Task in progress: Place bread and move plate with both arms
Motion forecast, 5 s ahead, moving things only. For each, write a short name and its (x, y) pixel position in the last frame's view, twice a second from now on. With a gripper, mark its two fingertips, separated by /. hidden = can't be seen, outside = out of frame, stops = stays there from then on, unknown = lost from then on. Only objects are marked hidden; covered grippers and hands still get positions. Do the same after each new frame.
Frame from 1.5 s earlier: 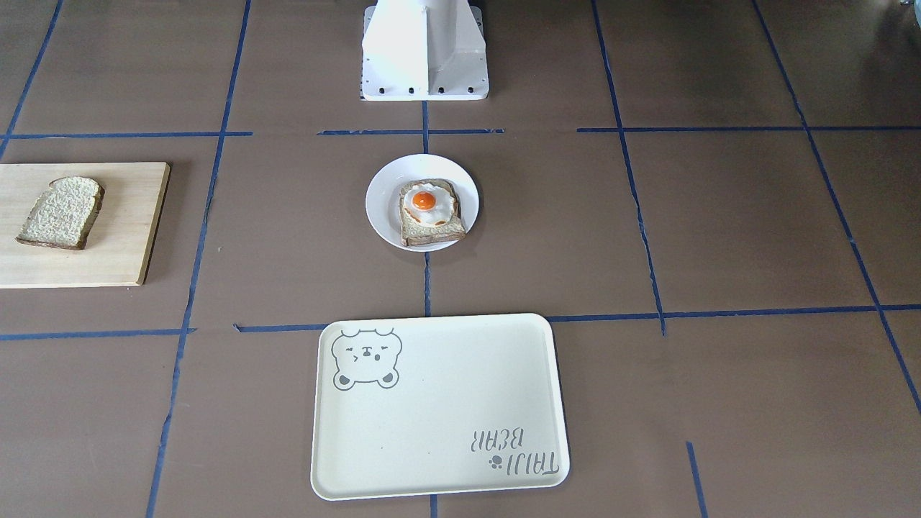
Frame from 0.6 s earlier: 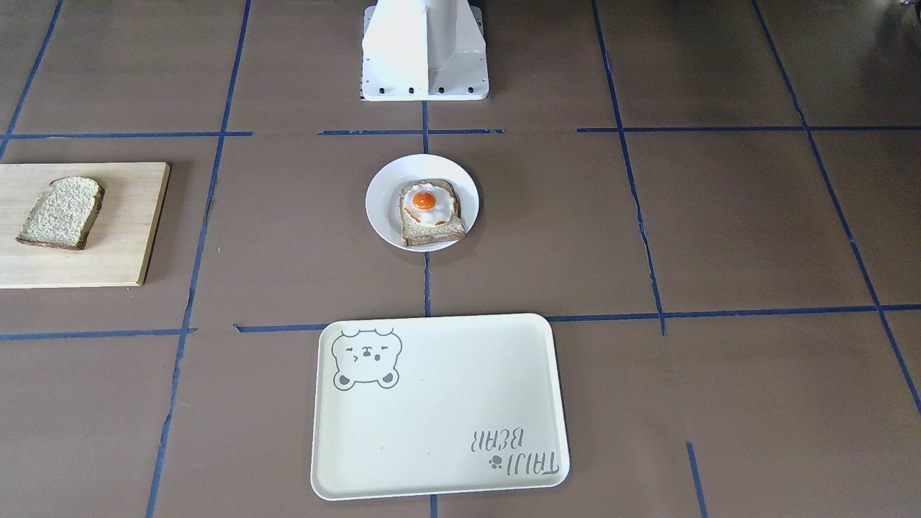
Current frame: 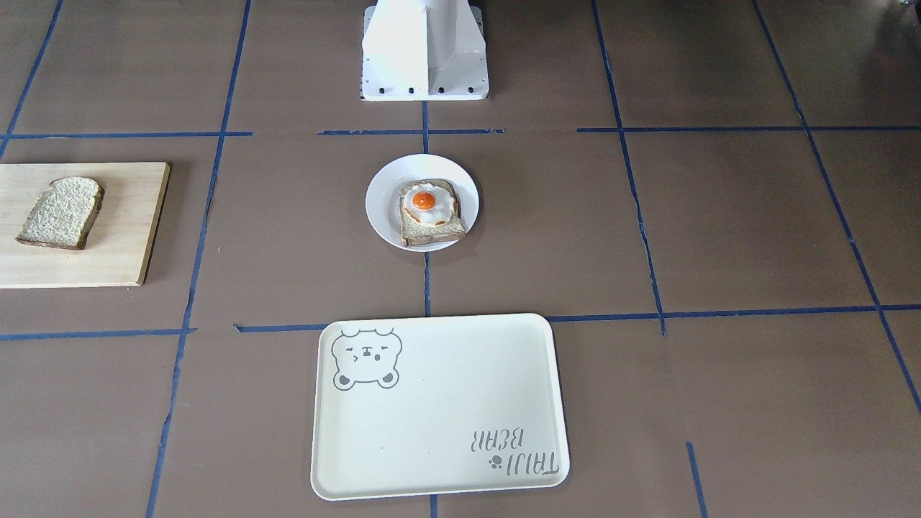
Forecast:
plain bread slice: (62, 213) (62, 213) (62, 213) (62, 213) (62, 213) (62, 213) (63, 213) (69, 212) (79, 205) (90, 196) (151, 193)
robot's right gripper: outside outside (7, 186)/outside (45, 188)/(16, 191) (62, 191)/(34, 192) (70, 191)/(45, 193) (72, 193)/(50, 194) (69, 194)/(60, 195) (69, 188)/(66, 189) (69, 176)/(67, 176) (93, 169)/(92, 170)

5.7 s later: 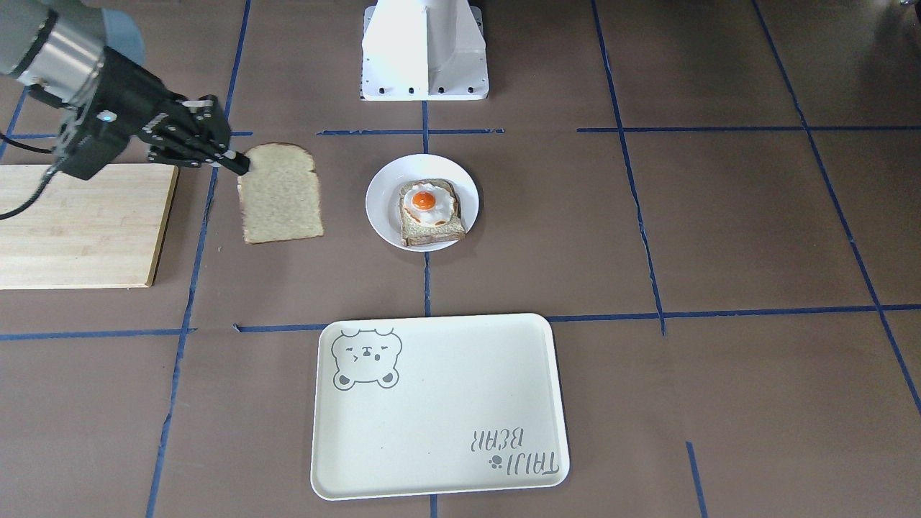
plain bread slice: (281, 194) (399, 189) (429, 194) (437, 198) (434, 199) (431, 201) (426, 202) stops
robot's right gripper: (246, 168)/(245, 169) (387, 163)/(385, 163) (422, 170)/(421, 170) (422, 173)/(421, 174) (413, 175)/(412, 175) (407, 177)/(406, 178) (395, 183)/(394, 184) (393, 184)/(391, 185) (395, 185)/(392, 187) (391, 186)/(361, 198) (300, 213)/(244, 229)

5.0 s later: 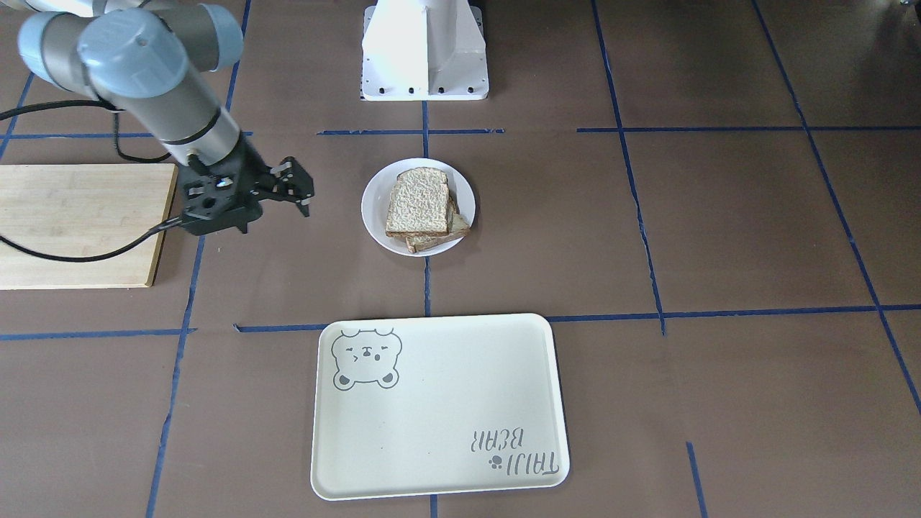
robot's left gripper: outside outside/(875, 173) (780, 183)/(729, 174) (627, 176)/(585, 166) (552, 193)/(522, 182) (511, 203)/(489, 192) (488, 200)/(467, 190) (468, 195)/(453, 189) (464, 193)/(452, 188) (461, 193)/(451, 189) (455, 189)/(450, 187)
robot's right gripper: (306, 212)/(250, 227) (93, 223)/(22, 249) outside outside stops

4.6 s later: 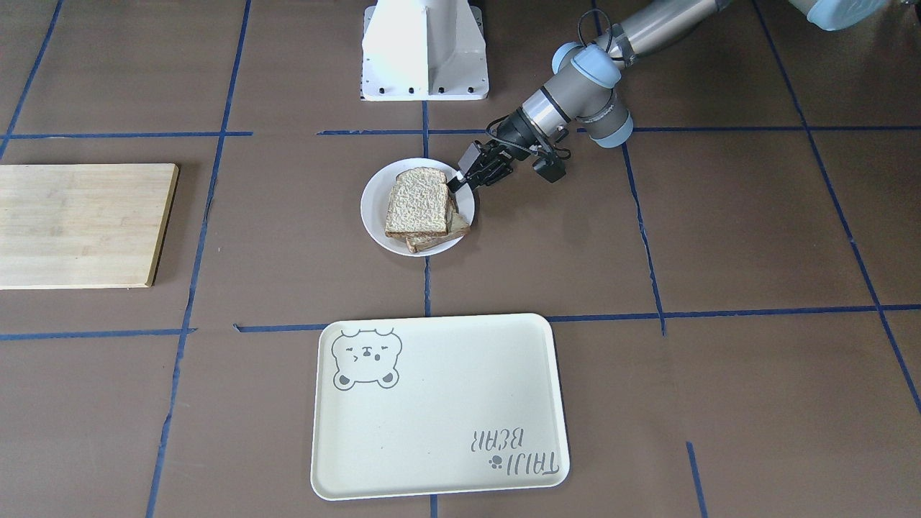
plain bread slice: (419, 201) (420, 214) (421, 227) (422, 240) (422, 326) (422, 414) stops
white round plate: (417, 207) (421, 219) (424, 232) (427, 244) (430, 325) (433, 407) stops
toast with fried egg: (430, 214) (435, 228) (441, 241) (446, 254) (450, 334) (453, 416) stops
robot's left gripper: (460, 193)/(451, 188) (455, 189)/(450, 187) (449, 178)/(448, 177) (462, 209)/(462, 208) (478, 316)/(478, 316) (458, 357)/(457, 358) (464, 348)/(450, 353) (470, 315)/(440, 322) (541, 266)/(491, 270) (715, 226)/(651, 222) outside/(865, 174)

